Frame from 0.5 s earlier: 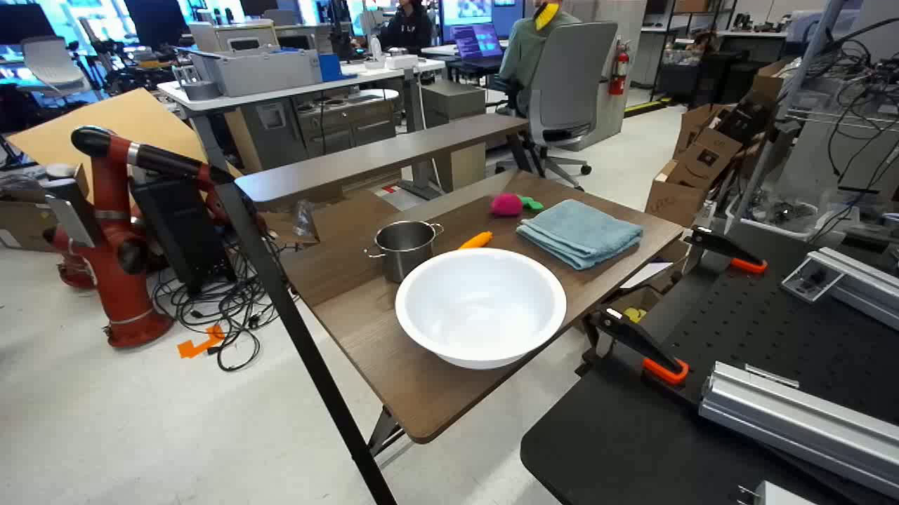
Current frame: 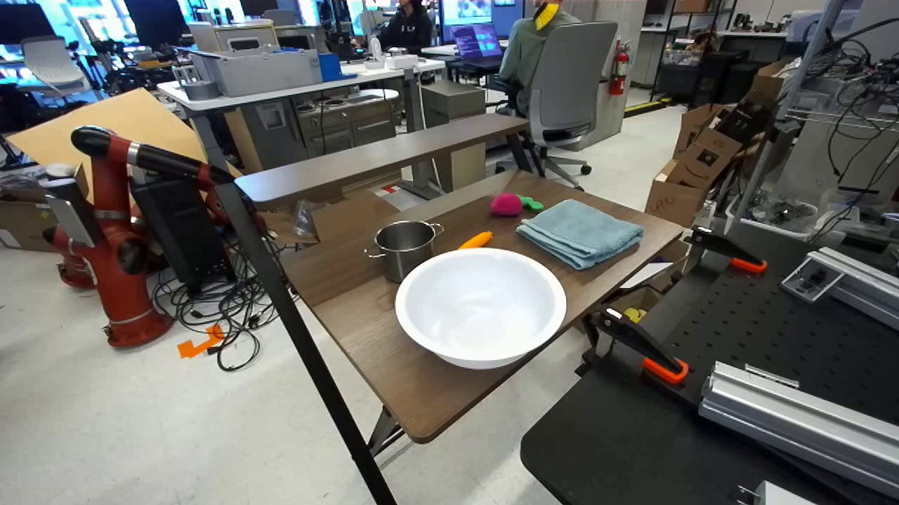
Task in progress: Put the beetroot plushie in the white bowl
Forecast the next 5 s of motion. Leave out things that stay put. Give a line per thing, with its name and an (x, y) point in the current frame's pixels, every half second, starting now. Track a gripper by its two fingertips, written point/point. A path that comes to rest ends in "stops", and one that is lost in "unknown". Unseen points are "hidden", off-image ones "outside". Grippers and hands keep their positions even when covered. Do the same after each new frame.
pink beetroot plushie with green leaves: (513, 205) (513, 205) (513, 205) (513, 205) (513, 205) (513, 205) (513, 205) (513, 205) (512, 204) (511, 203) (507, 184)
gripper: outside outside outside (575, 78)/(530, 76) (542, 129)/(499, 127) (536, 167)/(495, 168) (531, 185)/(490, 186) (526, 200)/(493, 201) (516, 207)/(505, 207) (512, 203)/(509, 203) (506, 189)/(503, 190)

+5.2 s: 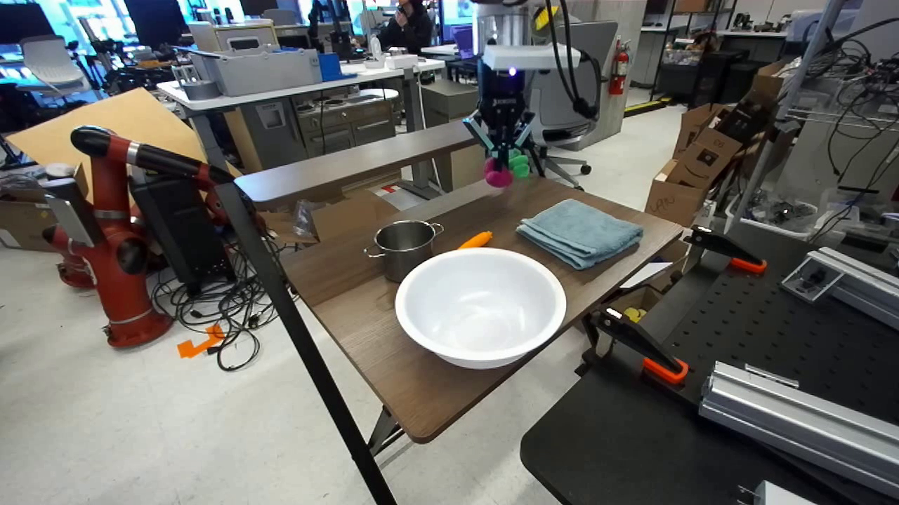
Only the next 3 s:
pink beetroot plushie with green leaves: (504, 170) (509, 187) (511, 207) (504, 239) (498, 267) (495, 274) (491, 282)
gripper: (504, 172)/(501, 173) (511, 168)/(508, 169) (512, 206)/(509, 208) (505, 242)/(503, 244) (500, 271)/(498, 274) (502, 282)/(491, 294) (495, 251)/(463, 283)

